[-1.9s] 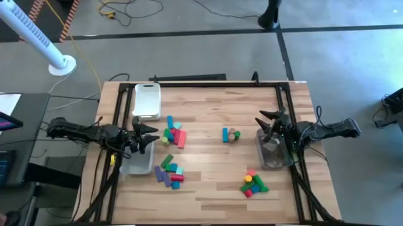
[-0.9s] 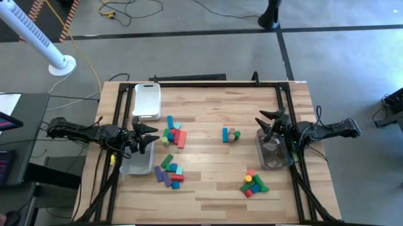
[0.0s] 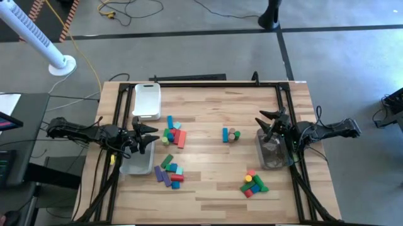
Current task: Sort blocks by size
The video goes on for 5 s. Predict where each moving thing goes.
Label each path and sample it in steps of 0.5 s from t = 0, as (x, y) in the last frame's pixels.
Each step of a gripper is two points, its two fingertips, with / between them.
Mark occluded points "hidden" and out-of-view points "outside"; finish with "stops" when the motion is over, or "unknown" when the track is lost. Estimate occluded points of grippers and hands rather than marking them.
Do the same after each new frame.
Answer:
robot's left gripper: (159, 132)/(160, 138) (159, 132)/(160, 138) (159, 132)/(160, 138) (159, 132)/(160, 138) (159, 132)/(160, 138) (159, 132)/(160, 138) (159, 132)/(160, 138) (157, 126)/(159, 133) (157, 124)/(159, 130) (159, 128)/(160, 133) (159, 132)/(159, 141)

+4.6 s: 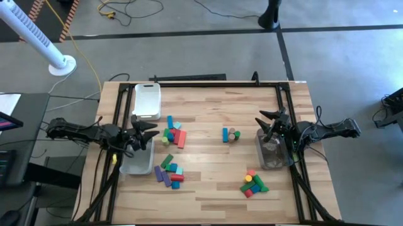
robot's left gripper: (159, 128)/(160, 133) (158, 132)/(158, 141) (147, 122)/(148, 131) (175, 119)/(175, 128) (208, 127)/(206, 136) (214, 136)/(212, 144) (191, 142)/(188, 149) (176, 137)/(173, 144) (171, 134)/(170, 141) stops

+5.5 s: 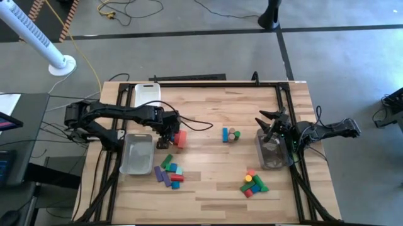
blue cylinder: (171, 137) (171, 137) (171, 137) hidden hidden hidden hidden hidden (137, 157) stops
robot's left gripper: (171, 131)/(170, 140) (171, 131)/(171, 140) (171, 131)/(171, 140) (171, 133)/(171, 138) (170, 127)/(170, 132) (144, 133)/(144, 139) (135, 146)/(135, 151) (138, 148)/(139, 154) (141, 145)/(142, 153) (160, 131)/(161, 139) (162, 133)/(162, 144)

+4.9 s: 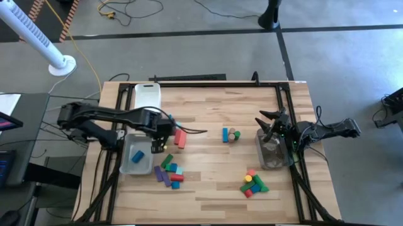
robot's left gripper: (162, 132)/(162, 142) (163, 133)/(163, 144) (160, 133)/(161, 143) (161, 136)/(161, 143) (162, 138)/(162, 142) (162, 135)/(162, 140) (146, 139)/(147, 144) (138, 147)/(138, 153) (140, 145)/(141, 153) (153, 133)/(154, 144) (198, 119)/(197, 131)

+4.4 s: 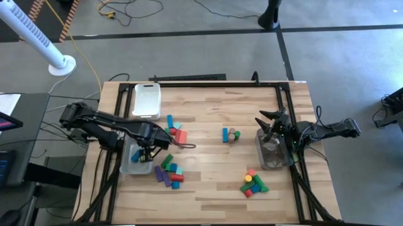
plain wooden cylinder: (231, 138) (231, 138) (231, 138) (231, 138) (231, 138) (231, 138) (232, 138) (230, 137) (224, 134) hidden hidden
robot's left gripper: (146, 137)/(147, 148) (192, 122)/(191, 134) (216, 118)/(215, 129) (226, 128)/(226, 138) (228, 137)/(229, 146) (231, 133)/(233, 142) (233, 134)/(234, 141) (231, 138)/(232, 142) (214, 133)/(213, 138) (161, 134)/(162, 139) (138, 143)/(140, 148)

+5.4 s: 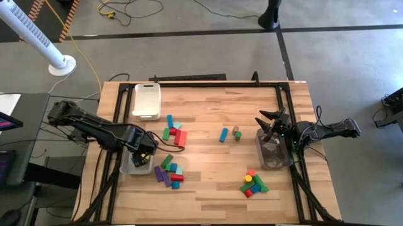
robot's left gripper: (138, 148)/(139, 153) (138, 146)/(140, 153) (138, 146)/(140, 153) (148, 138)/(149, 145) (156, 133)/(157, 141) (172, 129)/(173, 137) (180, 124)/(180, 132) (187, 128)/(187, 135) (190, 126)/(190, 134) stops
robot's right gripper: (255, 118)/(260, 111) (255, 118)/(260, 111) (255, 118)/(260, 111) (255, 118)/(260, 111) (257, 116)/(260, 111) (252, 119)/(256, 111) (242, 124)/(247, 116) (236, 135)/(241, 128) (237, 137)/(243, 130) stops

